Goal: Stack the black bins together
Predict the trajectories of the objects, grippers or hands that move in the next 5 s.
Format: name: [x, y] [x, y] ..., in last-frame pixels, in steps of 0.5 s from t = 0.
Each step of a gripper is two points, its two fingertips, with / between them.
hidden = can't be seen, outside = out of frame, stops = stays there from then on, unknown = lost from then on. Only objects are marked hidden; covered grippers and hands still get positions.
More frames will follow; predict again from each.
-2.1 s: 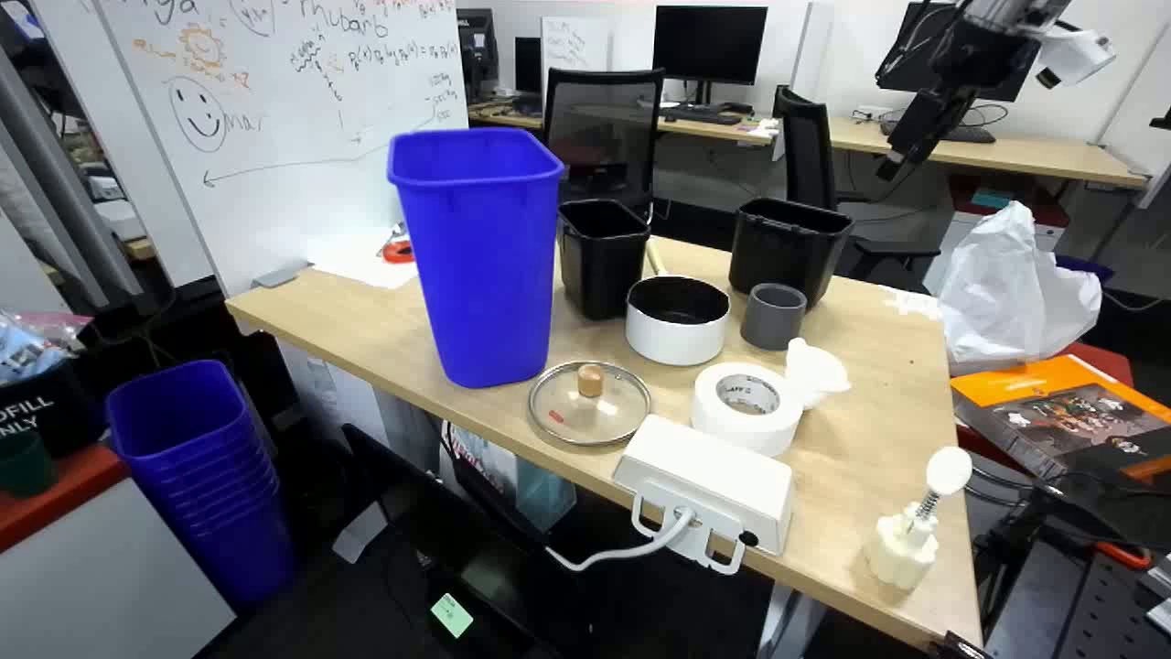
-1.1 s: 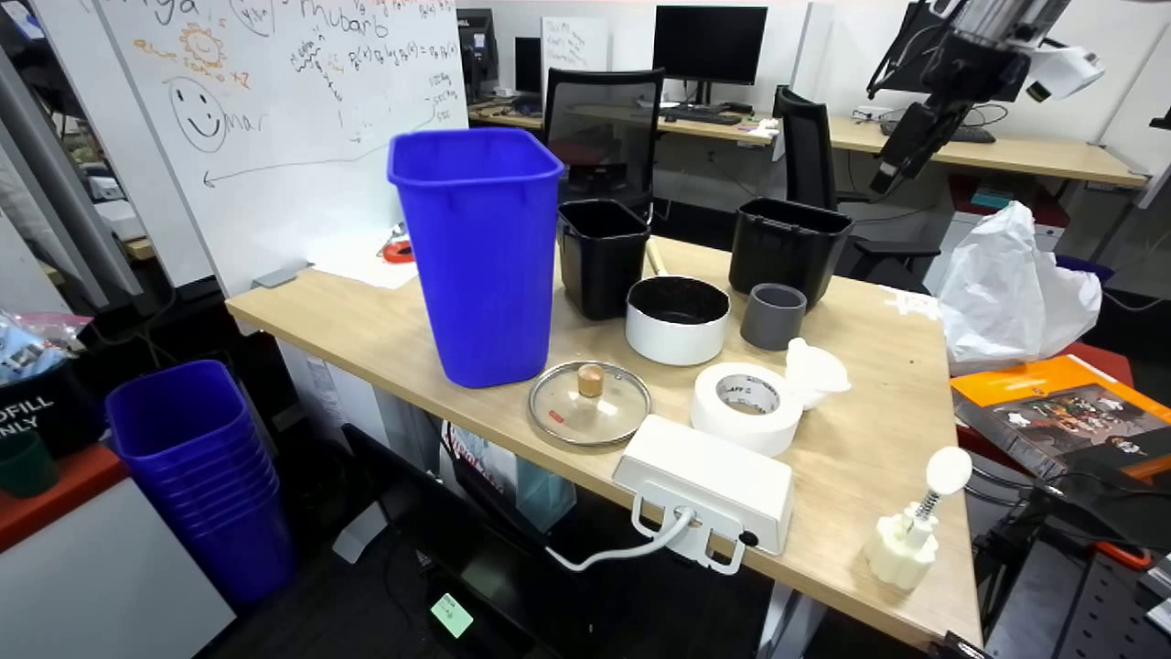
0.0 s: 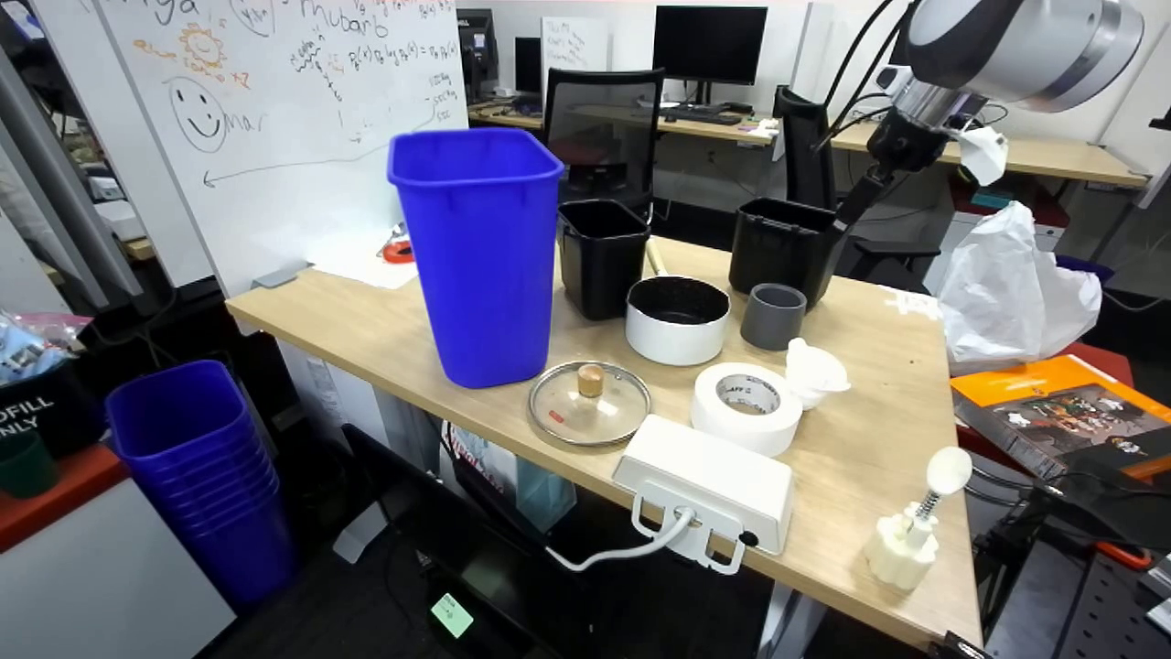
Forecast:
small black plastic bin: [789, 253] [789, 253] [789, 253] [789, 253] [789, 253] [789, 253] [791, 252] [807, 251] [803, 247] [789, 221] [766, 202]
black robot gripper: [831, 238]/[843, 209] [828, 239]/[841, 210] [825, 241]/[838, 211] [821, 243]/[834, 213] [812, 248]/[823, 216] [807, 258]/[817, 222] [802, 250]/[811, 227] [807, 243]/[810, 236] [803, 238]/[807, 231] [789, 211]/[793, 203] [765, 187]/[769, 180]

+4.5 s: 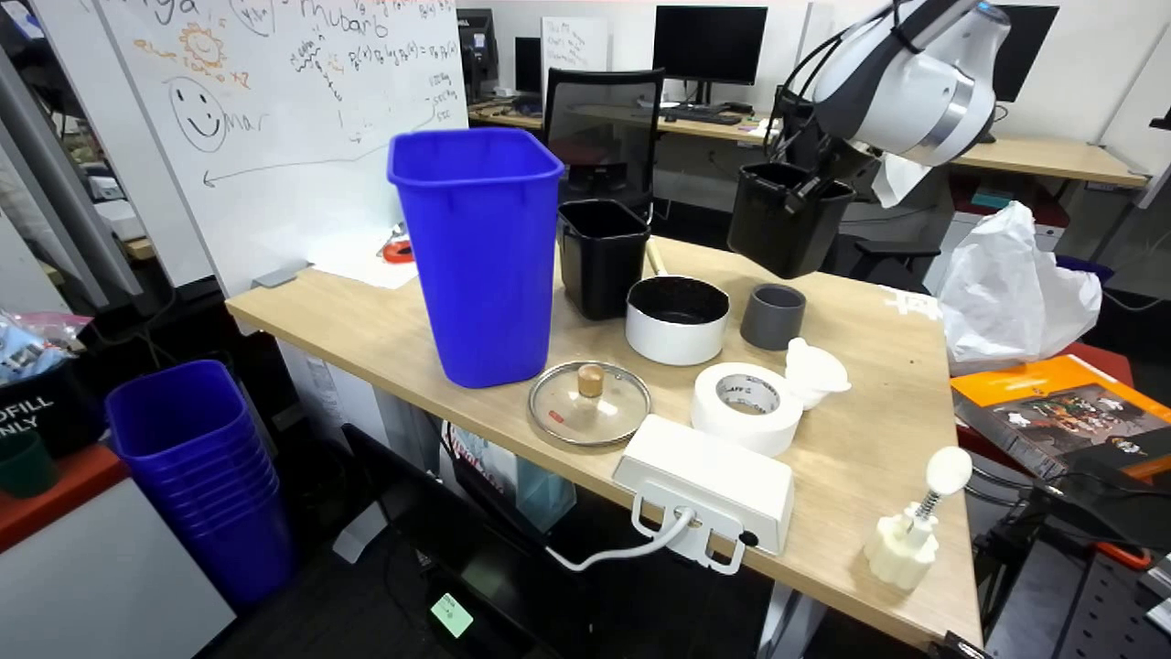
small black plastic bin: [789, 220] [765, 201] [741, 182] [717, 176] [714, 178] [711, 176] [693, 155] [674, 121] [660, 114] [649, 120] [637, 127]
black robot gripper: [789, 209]/[792, 201] [763, 186]/[767, 178] [738, 163]/[742, 156] [712, 156]/[715, 148] [708, 156]/[712, 148] [705, 154]/[708, 147] [684, 135]/[688, 128] [662, 102]/[666, 94] [644, 92]/[648, 85] [628, 95]/[633, 90] [614, 100]/[619, 95]

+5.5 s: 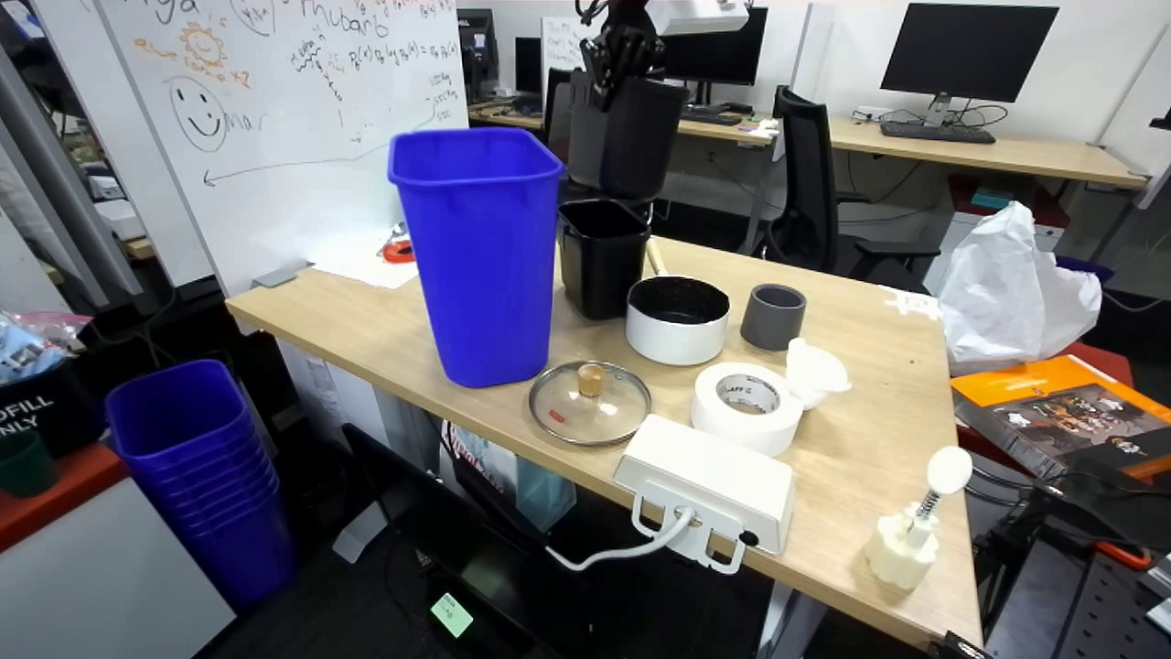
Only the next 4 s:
small black plastic bin: [624, 135] [621, 151] [628, 168] [622, 174] [616, 180] [608, 192] [600, 205] [588, 218] [585, 225]
black robot gripper: [600, 106]/[606, 101] [595, 126]/[600, 120] [600, 143]/[606, 137] [591, 149]/[596, 143] [581, 155]/[587, 149] [567, 165]/[576, 160] [550, 175]/[567, 171] [523, 181]/[564, 178] [521, 181]/[564, 178]

